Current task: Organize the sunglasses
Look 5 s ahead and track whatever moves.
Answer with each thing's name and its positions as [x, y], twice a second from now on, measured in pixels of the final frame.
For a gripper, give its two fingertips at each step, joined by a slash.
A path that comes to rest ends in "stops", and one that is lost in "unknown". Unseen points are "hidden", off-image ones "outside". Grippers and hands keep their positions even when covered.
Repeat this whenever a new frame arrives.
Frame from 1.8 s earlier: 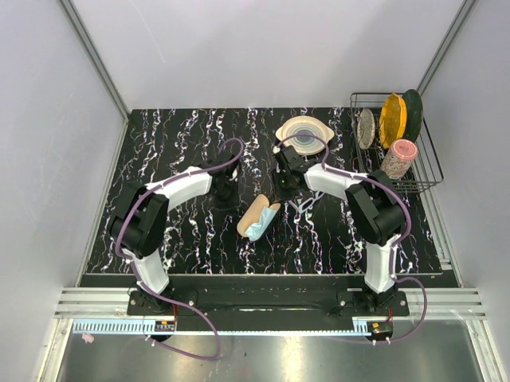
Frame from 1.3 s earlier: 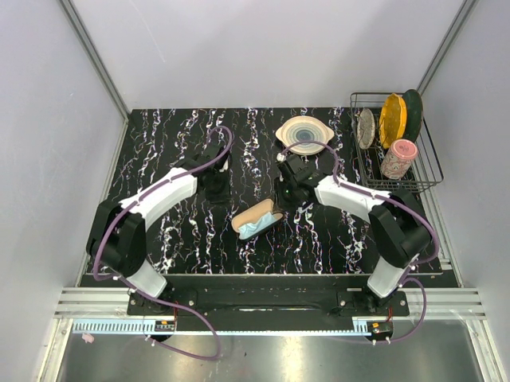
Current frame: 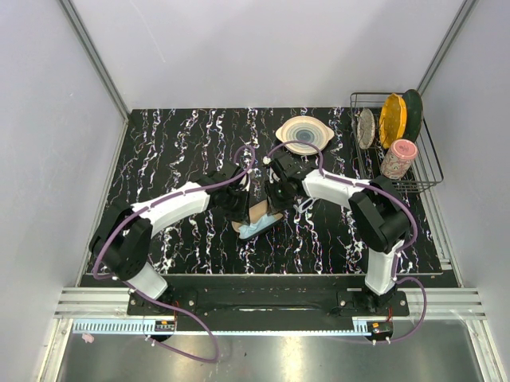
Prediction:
robot's left gripper: [249, 223]/[250, 223] [246, 228]/[246, 228] [244, 232]/[244, 232] [243, 232]/[243, 232] [244, 233]/[244, 233] [243, 233]/[243, 233] [236, 233]/[236, 233] [250, 221]/[250, 221] [250, 233]/[250, 233] [246, 235]/[247, 235] [247, 222]/[248, 222]
robot's right gripper: [268, 213]/[275, 212] [266, 214]/[271, 213] [266, 214]/[269, 214] [268, 213]/[269, 213] [270, 210]/[270, 210] [271, 209]/[271, 209] [269, 205]/[274, 205] [267, 204]/[272, 203] [275, 228]/[279, 228] stops

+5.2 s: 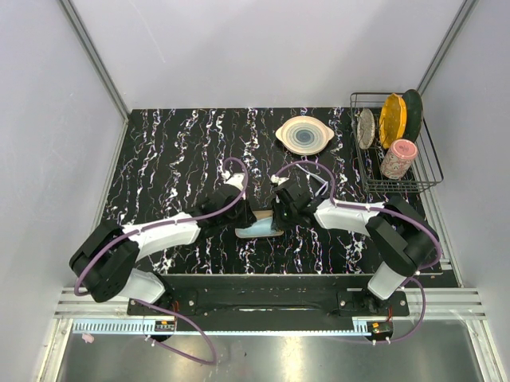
robot's left gripper: [255, 219]/[256, 219] [260, 223]/[260, 223] [255, 222]/[255, 222] [249, 222]/[249, 222] [240, 224]/[242, 223] [243, 219]/[248, 218] [245, 222]/[247, 222] [242, 222]/[245, 222] [241, 220]/[245, 219] [237, 215]/[243, 214] [218, 185]/[242, 181]
robot's right gripper: [273, 227]/[275, 227] [272, 225]/[274, 225] [272, 226]/[274, 225] [272, 226]/[273, 226] [273, 227]/[274, 227] [273, 227]/[274, 227] [273, 227]/[274, 227] [277, 226]/[279, 226] [276, 224]/[280, 223] [270, 211]/[281, 210] [294, 166]/[312, 164]

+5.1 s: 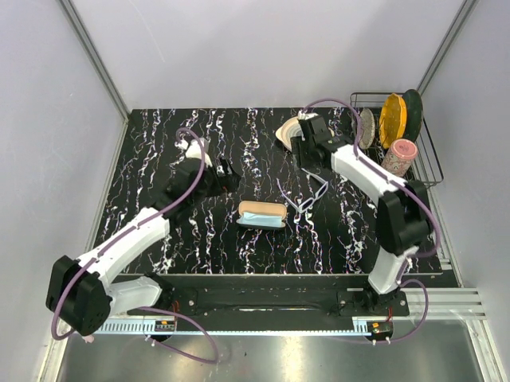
white sunglasses: [307, 193] [307, 193] [307, 193] [304, 178] [302, 162] [276, 160] [268, 165] [271, 171] stops
robot's left gripper: [216, 181]/[240, 177] [210, 174]/[234, 173] [210, 176]/[235, 176] [208, 176]/[233, 176] [209, 160]/[234, 161] [227, 142]/[239, 161] [249, 158]/[255, 176] [262, 169]/[267, 185] [238, 151]/[244, 154] [257, 163]/[258, 159] [271, 174]/[272, 172]
robot's right gripper: [297, 165]/[315, 163] [309, 172]/[324, 168] [310, 178]/[319, 175] [319, 178]/[319, 178] [324, 143]/[324, 143] [291, 134]/[291, 134] [278, 134]/[278, 134] [273, 135]/[273, 135] [279, 133]/[279, 133] [277, 133]/[277, 133] [274, 135]/[274, 135]

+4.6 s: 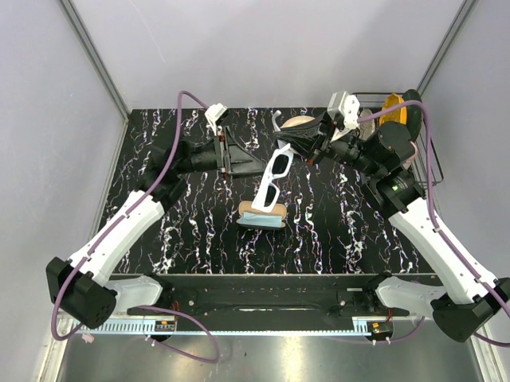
white sunglasses: [273, 173] [272, 174] [271, 175] [273, 177] [274, 178] [267, 172] [264, 172] [262, 171] [260, 172] [258, 176] [251, 175]
robot's left gripper: [266, 170]/[267, 166] [275, 177]/[275, 175] [276, 183]/[276, 181] [276, 183]/[276, 182] [275, 180]/[275, 180] [266, 173]/[266, 173] [265, 175]/[265, 175] [264, 173]/[264, 173] [260, 175]/[260, 175] [259, 174]/[259, 174] [252, 173]/[252, 173]
robot's right gripper: [275, 133]/[275, 133] [274, 135]/[274, 135] [273, 136]/[273, 136] [273, 135]/[273, 135] [276, 142]/[291, 120] [291, 148]/[295, 139] [259, 167]/[259, 167] [271, 149]/[271, 149] [272, 116]/[272, 116] [255, 168]/[255, 168] [259, 151]/[262, 146]

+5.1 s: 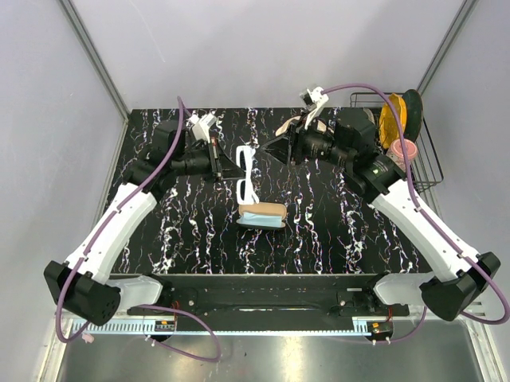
glasses case with tan lining: [262, 216] [262, 216] [259, 214] [253, 212] [247, 209] [245, 208] [245, 208] [241, 208] [235, 205] stops
white sunglasses: [247, 175] [237, 201] [229, 211] [225, 206] [220, 201] [224, 199] [230, 204] [231, 208] stops
light blue cloth: [261, 220] [261, 220] [257, 218] [249, 214] [241, 209] [240, 208] [242, 208] [240, 207] [236, 203] stops
robot's left gripper: [246, 174]/[246, 174] [232, 211]/[232, 211] [227, 214]/[228, 214] [216, 220]/[216, 220] [214, 208]/[214, 208] [228, 197]/[228, 197] [233, 204]/[233, 204] [228, 206]/[228, 206] [225, 209]/[225, 209] stops
robot's right gripper: [262, 148]/[270, 141] [292, 196]/[294, 195] [290, 229]/[290, 229] [264, 233]/[264, 233] [247, 229]/[248, 228] [256, 203]/[269, 202] [264, 206]/[276, 204] [256, 211]/[269, 210] [246, 206]/[259, 205] [242, 198]/[255, 199] [244, 198]/[250, 199]

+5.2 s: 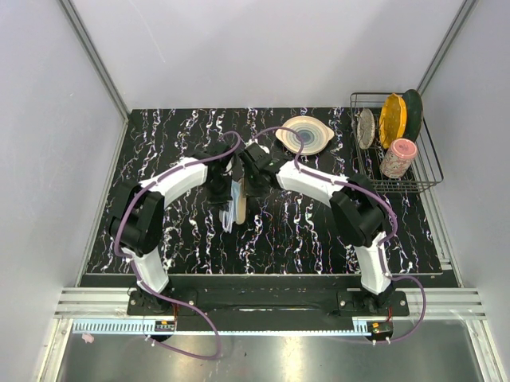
glasses case with tan lining: [235, 201] [241, 201] [243, 205] [245, 208] [244, 210] stops
white sunglasses: [228, 211] [232, 204] [233, 203] [234, 203] [234, 208] [235, 212] [238, 210] [240, 209] stops
light blue cloth: [233, 201] [239, 200] [241, 204] [243, 208] [243, 210] [242, 210] [241, 210] stops
robot's left gripper: [226, 210]/[226, 210] [231, 202]/[231, 202] [232, 201]/[232, 201] [233, 202]/[233, 202] [232, 207]/[233, 207] [229, 211]/[235, 210] [230, 211]/[236, 210] [222, 208]/[242, 205] [223, 214]/[234, 211] [229, 215]/[231, 214] [230, 217]/[231, 217]
robot's right gripper: [246, 195]/[249, 195] [252, 193]/[255, 193] [256, 200]/[259, 200] [257, 200]/[260, 200] [256, 202]/[260, 201] [255, 202]/[258, 202] [256, 203]/[259, 203] [254, 201]/[258, 201] stops

